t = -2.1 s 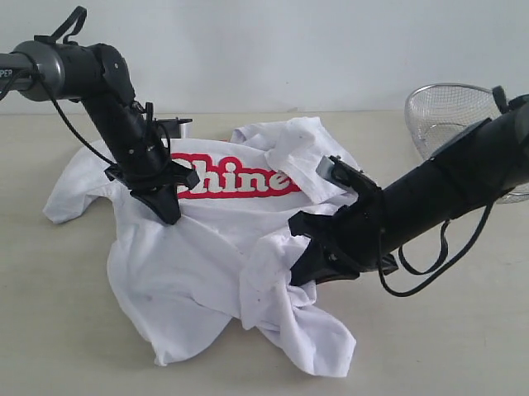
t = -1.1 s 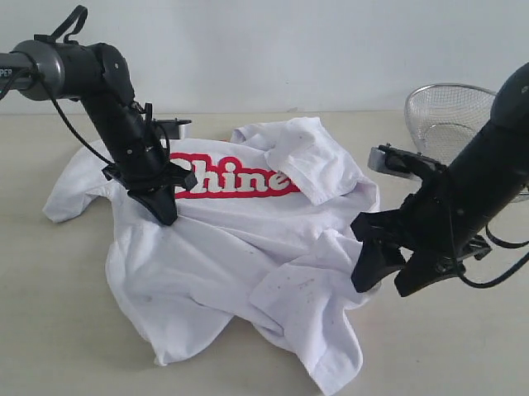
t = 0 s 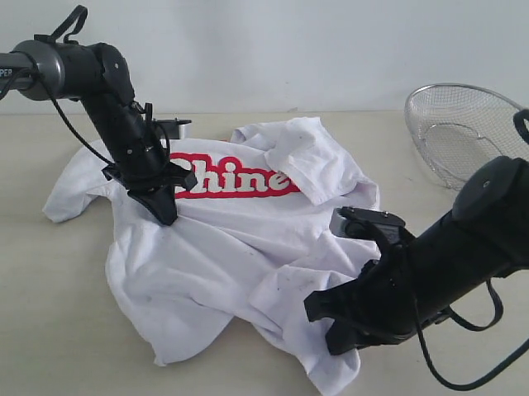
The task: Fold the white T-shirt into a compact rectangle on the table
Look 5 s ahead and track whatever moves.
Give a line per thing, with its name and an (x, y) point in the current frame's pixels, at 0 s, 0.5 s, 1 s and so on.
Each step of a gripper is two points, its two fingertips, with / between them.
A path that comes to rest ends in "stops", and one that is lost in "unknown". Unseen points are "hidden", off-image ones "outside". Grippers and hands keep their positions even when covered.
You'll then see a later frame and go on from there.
robot's right gripper: (330, 347)/(331, 347) (382, 364)/(382, 364) (436, 373)/(477, 367) (279, 295)/(316, 294) (291, 303)/(310, 303) (316, 306)/(316, 306) (361, 288)/(362, 288) (281, 301)/(321, 300) (282, 304)/(322, 304) (292, 311)/(294, 311) (347, 296)/(347, 296)

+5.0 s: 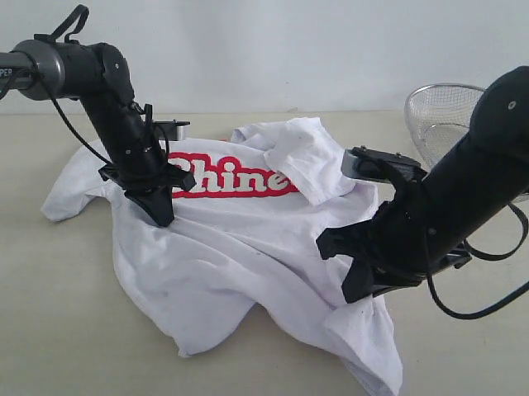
white T-shirt: (236, 233) (243, 236) (250, 240) (253, 241) (252, 241) (251, 242) (251, 245) (254, 248) stops
robot's left gripper: (165, 227)/(167, 227) (162, 227)/(165, 227) (161, 227)/(163, 228) (149, 211)/(152, 211) (180, 262)/(182, 263) (163, 268)/(165, 269) (161, 267)/(163, 268) (152, 257)/(154, 258) (155, 237)/(157, 239) (148, 308)/(151, 308) (141, 335)/(165, 332)
robot's right gripper: (347, 296)/(347, 296) (411, 287)/(411, 287) (479, 300)/(482, 300) (503, 269)/(517, 269) (382, 332)/(382, 332) (374, 368)/(375, 368) (377, 379)/(377, 379) outside (369, 384)/(369, 384) (343, 325)/(343, 325) (327, 306)/(327, 306)

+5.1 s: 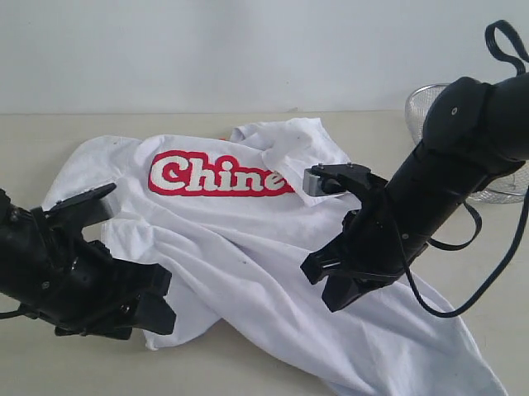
white T-shirt: (256, 250) (256, 250) (260, 247) (277, 237) (279, 234) (276, 224) stops
robot's left gripper: (133, 333)/(175, 326) (137, 344)/(183, 332) (175, 302)/(199, 294) (216, 214)/(219, 212) (236, 189)/(239, 187) (242, 168)/(244, 167) (244, 170)/(247, 169) (244, 170)/(247, 168) (231, 166)/(233, 165) (233, 168)/(235, 167) (234, 163)/(236, 162)
robot's right gripper: (327, 306)/(327, 306) (327, 306)/(327, 306) (326, 305)/(326, 305) (325, 300)/(326, 300) (323, 272)/(323, 272) (322, 263)/(323, 263) (268, 284)/(291, 255) (264, 268)/(285, 239) (229, 278)/(255, 235) (245, 255)/(249, 248) (230, 269)/(254, 228)

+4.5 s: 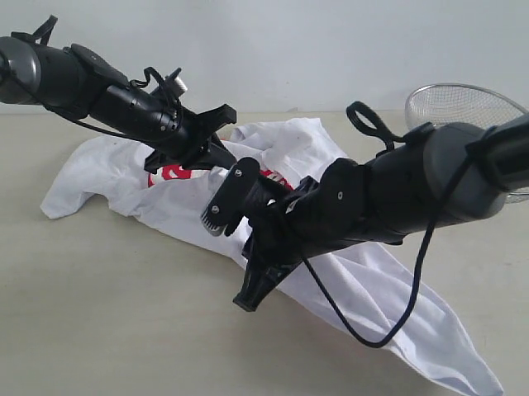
white T-shirt: (276, 224) (276, 224) (276, 224) (275, 227) (270, 240) (263, 253) (249, 266) (237, 270) stops
robot's left gripper: (233, 168)/(235, 167) (234, 163)/(236, 162) (235, 162)/(237, 161) (236, 163)/(238, 161) (232, 172)/(234, 171) (147, 203)/(173, 201) (106, 174)/(157, 176) (103, 168)/(156, 169) (105, 168)/(156, 169) (152, 200)/(169, 198) (171, 193)/(174, 193)
robot's right gripper: (245, 255)/(249, 248) (230, 269)/(254, 228) (220, 273)/(245, 229) (231, 251)/(240, 234) (239, 206)/(239, 206) (174, 280)/(174, 280) (122, 369)/(122, 368) outside/(122, 389) (163, 303)/(169, 297) (297, 176)/(297, 176) (277, 171)/(277, 171)

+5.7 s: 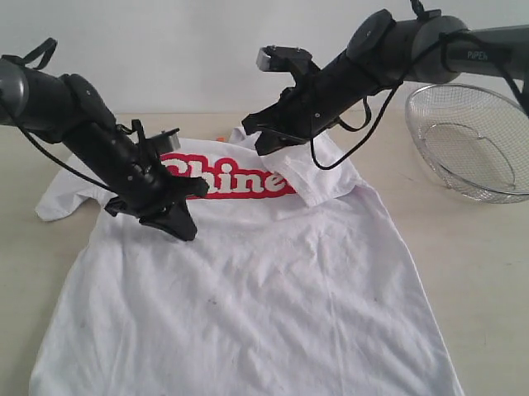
white T-shirt: (235, 270) (235, 270) (235, 270) (231, 270) (227, 269) (225, 268) (224, 267) (224, 268) (223, 270) (222, 272) (220, 274)
robot's left gripper: (193, 236)/(195, 235) (145, 119)/(147, 119) (137, 145)/(139, 145) (145, 167)/(147, 167) (131, 160)/(134, 160) (132, 153)/(134, 152) (146, 137)/(148, 137) (170, 181)/(172, 181) (168, 200)/(170, 200) (161, 230)/(164, 230) (164, 244)/(166, 244)
robot's right gripper: (257, 150)/(257, 150) (232, 227)/(232, 227) (231, 235)/(231, 235) (231, 235)/(231, 235) (231, 235)/(231, 235) (240, 130)/(240, 130) (240, 142)/(240, 142) (231, 165)/(231, 165) (245, 200)/(245, 200) (239, 211)/(239, 211) (231, 196)/(232, 196)

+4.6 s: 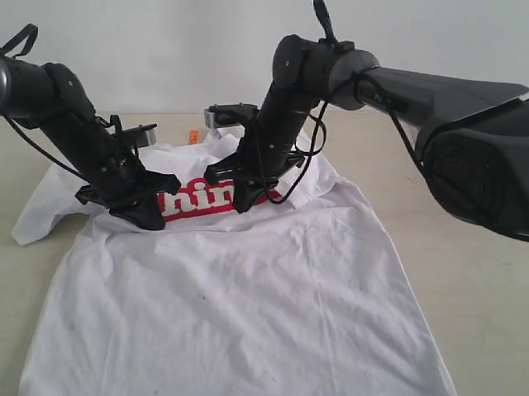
robot's left gripper: (159, 234)/(162, 234) (163, 230)/(166, 230) (142, 134)/(144, 134) (147, 154)/(149, 154) (147, 166)/(150, 166) (145, 154)/(147, 155) (135, 152)/(138, 152) (109, 152)/(111, 152) (113, 131)/(116, 131) (120, 156)/(123, 156) (113, 161)/(115, 161)
robot's right gripper: (236, 207)/(236, 207) (232, 191)/(232, 191) (231, 187)/(231, 187) (242, 176)/(242, 176) (246, 171)/(246, 171) (247, 141)/(247, 141) (250, 144)/(250, 144) (251, 146)/(251, 146) (249, 141)/(249, 141) (244, 142)/(244, 142) (244, 142)/(244, 142)

